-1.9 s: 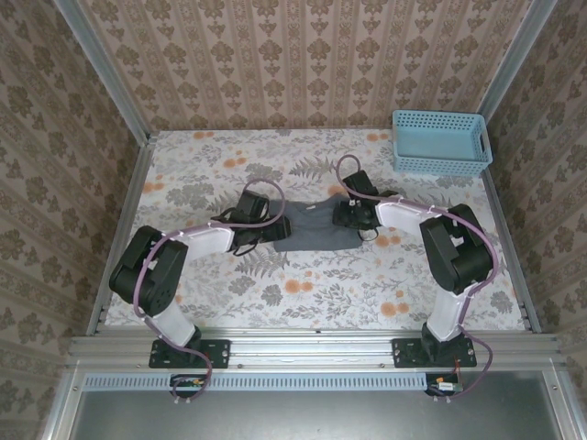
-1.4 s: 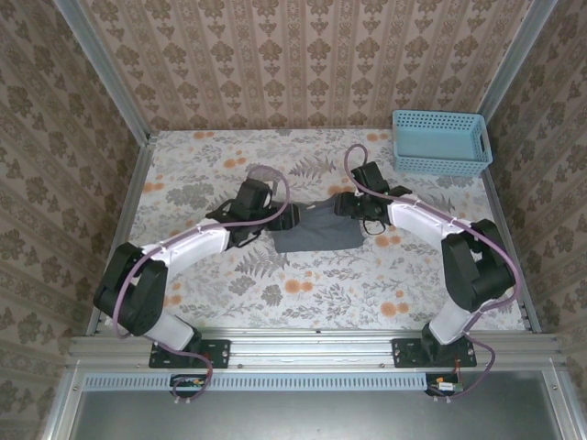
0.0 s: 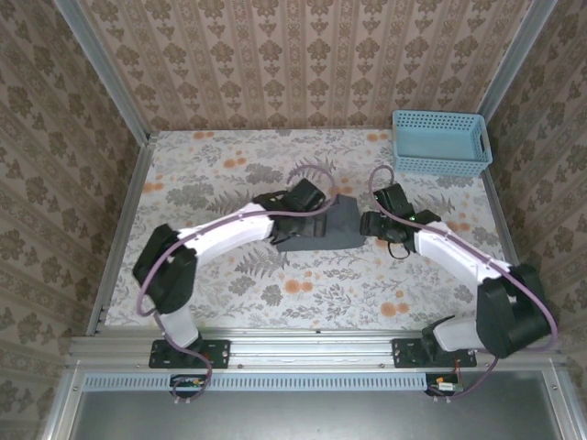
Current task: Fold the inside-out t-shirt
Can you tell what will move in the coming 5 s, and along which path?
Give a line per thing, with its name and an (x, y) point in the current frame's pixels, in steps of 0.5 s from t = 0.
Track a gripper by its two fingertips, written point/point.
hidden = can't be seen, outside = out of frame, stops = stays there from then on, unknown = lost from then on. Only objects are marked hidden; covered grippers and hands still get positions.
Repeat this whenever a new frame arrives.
dark grey t-shirt: (318, 225) (303, 221) (257, 209) (227, 201) (213, 191) (196, 177) (188, 165) stops
robot's left gripper: (285, 222)/(316, 225) (295, 223)/(324, 231) (227, 208)/(257, 209) (234, 218)/(264, 211) (206, 216)/(233, 202) (184, 196)/(211, 185) (174, 182)/(201, 174) (168, 177)/(197, 171) (157, 194)/(189, 180) (162, 213)/(194, 204) (173, 209)/(205, 207)
robot's right gripper: (368, 224)/(389, 227) (378, 225)/(401, 231) (378, 224)/(401, 230) (377, 226)/(400, 232) (376, 226)/(399, 232) (375, 227)/(398, 233) (375, 226)/(398, 232) (379, 223)/(403, 228) (399, 190)/(435, 199) (402, 202)/(437, 206) (397, 198)/(431, 200)

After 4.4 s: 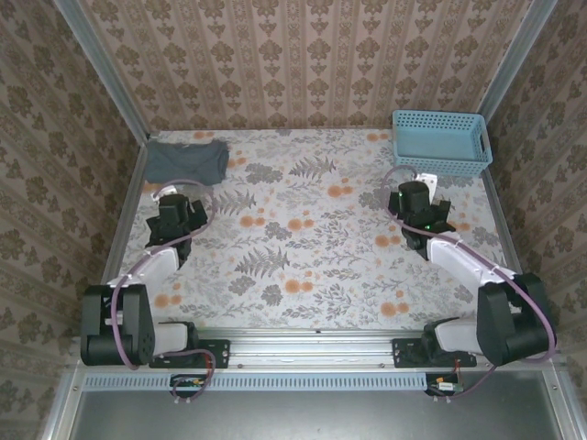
robot's left gripper: (161, 217)/(192, 206) (172, 213)/(204, 210) stops

